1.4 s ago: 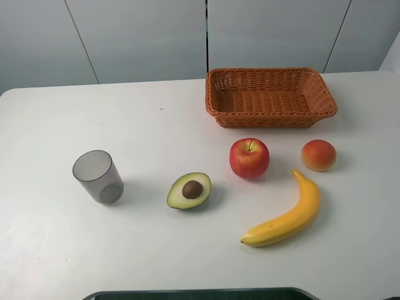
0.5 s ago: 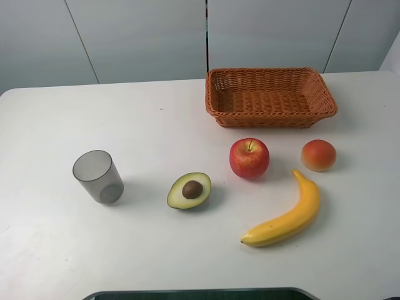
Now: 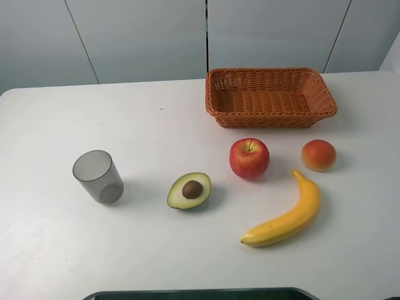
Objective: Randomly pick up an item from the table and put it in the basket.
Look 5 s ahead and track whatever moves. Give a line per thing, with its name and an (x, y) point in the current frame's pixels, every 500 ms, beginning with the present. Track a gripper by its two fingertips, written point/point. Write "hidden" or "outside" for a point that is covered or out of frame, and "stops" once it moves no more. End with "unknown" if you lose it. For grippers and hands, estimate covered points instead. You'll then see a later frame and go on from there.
black robot gripper: outside outside outside (315, 138)/(366, 124) (241, 176)/(295, 158) (189, 197)/(244, 186) (175, 183)/(230, 189) (170, 178)/(221, 191) (171, 179)/(219, 194) (171, 185)/(217, 200) (172, 190)/(214, 204)

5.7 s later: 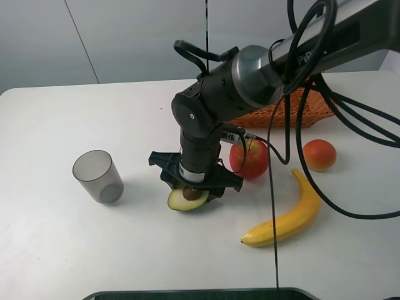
halved avocado with brown pit: (189, 193) (192, 185) (204, 163) (259, 123) (283, 81) (275, 74) (272, 89) (266, 90) (251, 96) stops
black robot gripper: (174, 191)/(208, 201) (174, 185)/(212, 191) (181, 167)/(225, 163) (237, 131)/(277, 125) (262, 81)/(296, 77) (259, 75)/(290, 71) (256, 91)/(286, 86) (253, 92)/(298, 83) (288, 87)/(336, 77) (343, 97)/(399, 90) outside

